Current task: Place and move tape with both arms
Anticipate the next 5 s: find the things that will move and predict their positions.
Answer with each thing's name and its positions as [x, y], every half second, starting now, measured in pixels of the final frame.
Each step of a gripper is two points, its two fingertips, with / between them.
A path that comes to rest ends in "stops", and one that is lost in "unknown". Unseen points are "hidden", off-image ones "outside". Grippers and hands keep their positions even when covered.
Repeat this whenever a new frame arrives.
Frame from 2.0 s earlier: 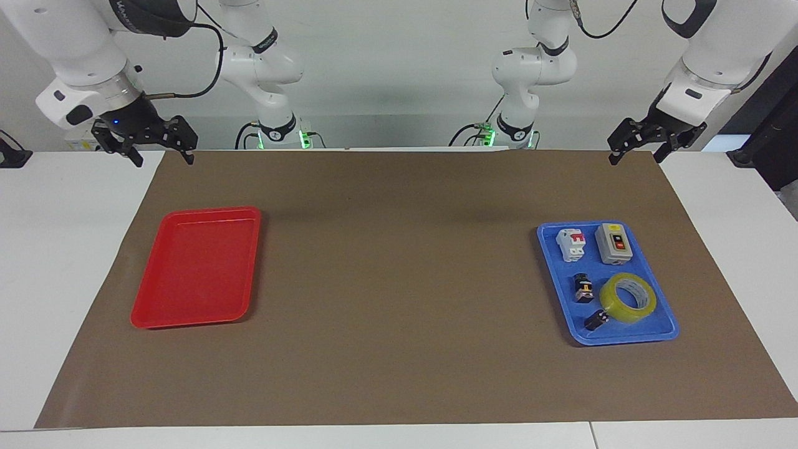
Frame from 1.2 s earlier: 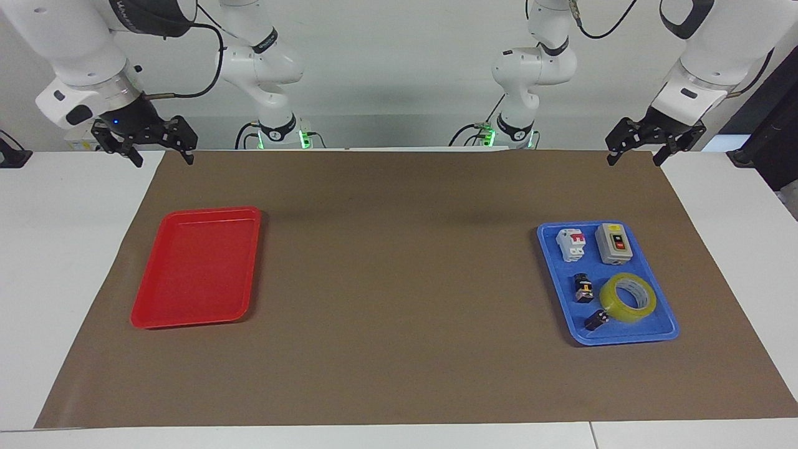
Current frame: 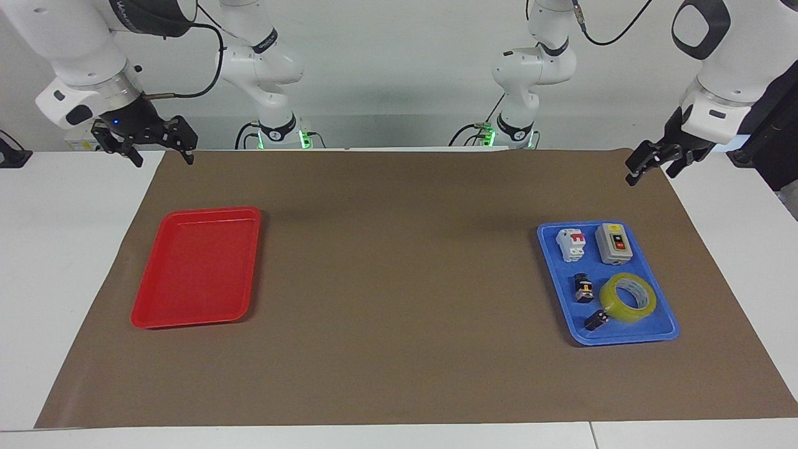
yellow tape roll: [628, 297] [628, 297] [628, 297] [628, 297] [625, 293] [615, 280] [571, 256] [468, 261] [415, 262] stops
robot's left gripper: [634, 182]/[671, 174] [644, 241]/[670, 224] [643, 282]/[664, 264] [629, 292]/[648, 275] [632, 289]/[638, 284] [639, 270]/[644, 266] [579, 255]/[587, 253] [473, 261]/[481, 259] [425, 264]/[432, 263] [419, 265]/[434, 262] [419, 261]/[452, 254]

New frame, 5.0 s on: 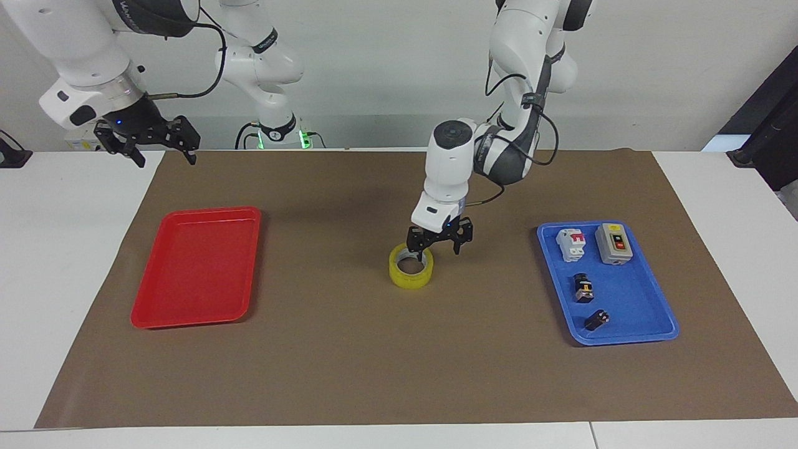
yellow tape roll: [410, 264] [410, 264] [410, 264] [410, 264] [410, 264] [411, 264] [411, 264] [380, 265] [302, 257] [232, 258] [204, 262]
robot's left gripper: [419, 261]/[452, 254] [507, 239]/[543, 233] [600, 198]/[638, 191] [624, 170]/[664, 167] [622, 167]/[662, 164] [610, 167]/[650, 165] stops
robot's right gripper: [144, 164]/[191, 161] [152, 167]/[200, 164] [282, 219]/[323, 216] [367, 257]/[403, 257] [376, 259]/[411, 258] [379, 263]/[411, 262] [388, 266]/[399, 265] [368, 266]/[376, 266] [275, 264]/[283, 262] [191, 265]/[200, 263] [181, 268]/[190, 267]

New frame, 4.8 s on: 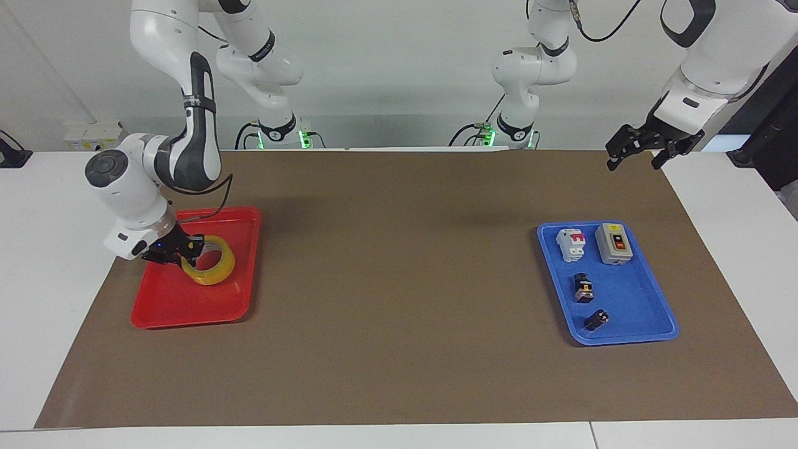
robot's right gripper: [184, 267]/[193, 265] [177, 271]/[186, 269] [172, 271]/[193, 267] [141, 233]/[186, 223] [147, 195]/[195, 187] [151, 166]/[198, 159] [147, 162]/[195, 156] [147, 159]/[195, 154] [143, 163]/[192, 158] [133, 163]/[181, 159] [132, 163]/[181, 159]

